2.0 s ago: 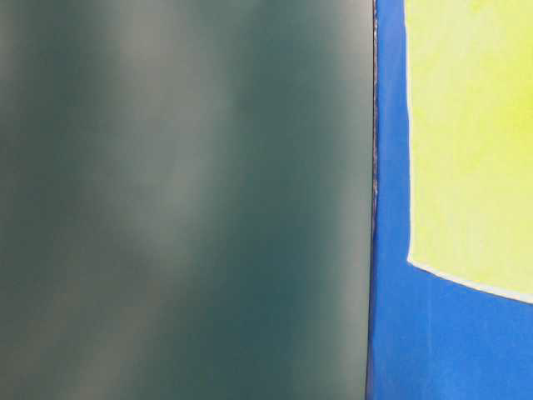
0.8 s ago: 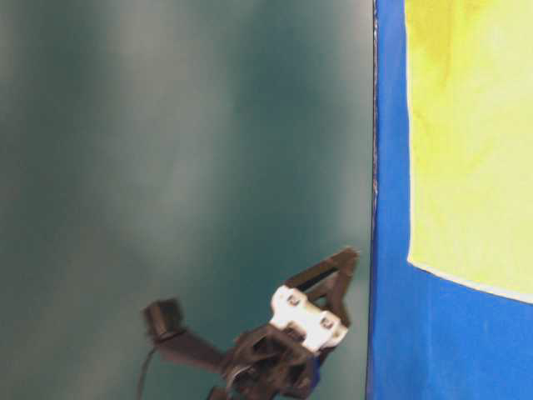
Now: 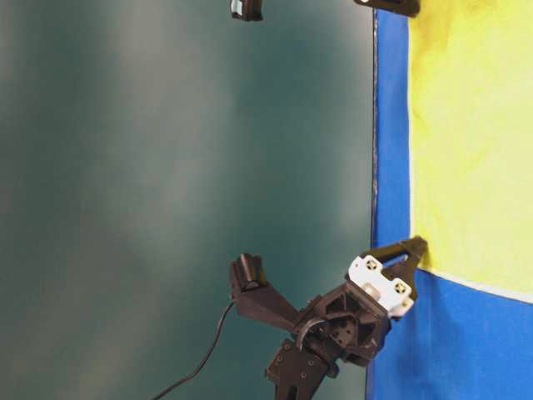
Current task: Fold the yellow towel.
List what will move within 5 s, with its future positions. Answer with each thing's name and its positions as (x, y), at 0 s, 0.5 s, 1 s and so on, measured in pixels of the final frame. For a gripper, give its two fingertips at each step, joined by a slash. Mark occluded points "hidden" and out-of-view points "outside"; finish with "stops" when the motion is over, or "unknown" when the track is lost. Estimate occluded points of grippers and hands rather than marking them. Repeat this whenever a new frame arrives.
yellow towel: (472, 143) (472, 143) (452, 142) (464, 143) (482, 144) (493, 148) (497, 150) (497, 150) (497, 148) (495, 145) (480, 155)
left gripper: (418, 238)/(426, 243) (417, 242)/(423, 247) (372, 246)/(379, 251) (406, 253)/(413, 259) (457, 259)/(466, 267) (501, 262)/(511, 271) (476, 266)/(506, 277) (458, 263)/(481, 273) (484, 249)/(492, 257) (483, 244)/(490, 252) (440, 259)/(446, 265)
right gripper: (414, 16)/(419, 10) (408, 14)/(413, 8) (351, 18)/(357, 12) outside outside outside outside outside outside outside outside

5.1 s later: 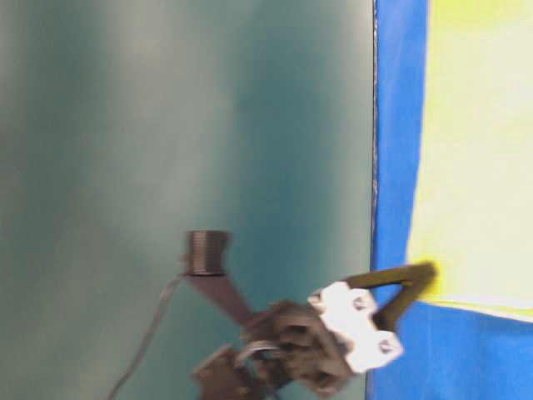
yellow towel: (476, 158) (434, 154) (412, 120) (386, 66) (384, 36) (381, 8) (461, 40) (466, 84) (469, 105) (471, 117) (471, 118)
left gripper: (428, 263)/(435, 269) (356, 247)/(363, 256) (346, 180)/(356, 189) (324, 97)/(335, 106) outside outside outside (508, 76)/(522, 86) (481, 109)/(528, 102) (385, 199)/(430, 192) (258, 306)/(272, 316)
right gripper: outside outside outside (289, 38)/(296, 33) outside outside (324, 99)/(330, 93) (348, 150)/(354, 144) (353, 155)/(360, 149) (312, 111)/(319, 105) (247, 38)/(254, 33)

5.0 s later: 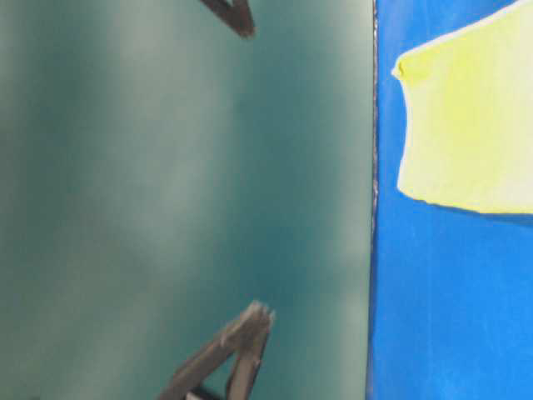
yellow towel: (471, 118) (471, 118) (471, 118) (471, 118) (472, 118) (472, 118) (455, 120) (453, 119) (453, 116) (488, 104) (490, 106)
left gripper: (258, 304)/(272, 314) (257, 356)/(272, 363) (291, 259)/(302, 267) (374, 185)/(383, 191) (395, 180)/(402, 185) (408, 178)/(415, 183) (374, 178)/(381, 183) (378, 181)/(386, 187) (393, 187)/(402, 193) (496, 183)/(507, 193) (512, 179)/(524, 190)
right gripper: (247, 38)/(254, 33) outside (306, 51)/(313, 45) (390, 81)/(396, 75) (407, 80)/(412, 74) (413, 79)/(417, 73) (368, 81)/(373, 76) (366, 67)/(371, 61) (371, 44)/(377, 38) (459, 18)/(467, 11) (490, 11)/(498, 4)

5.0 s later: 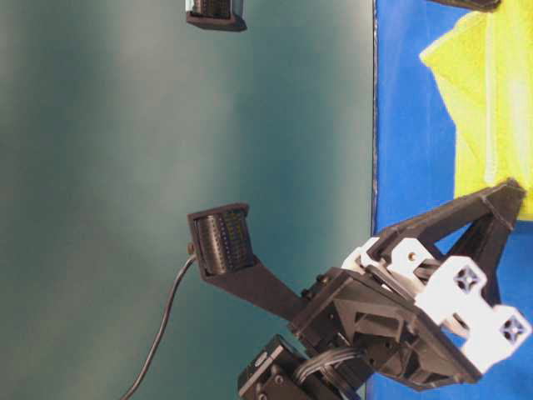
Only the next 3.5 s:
left gripper: (512, 179)/(525, 190) (486, 205)/(505, 215) (336, 258)/(367, 274) (216, 357)/(234, 386) outside outside outside outside
right gripper: (491, 11)/(499, 4) (464, 15)/(473, 5) (358, 22)/(366, 4) outside outside outside outside outside

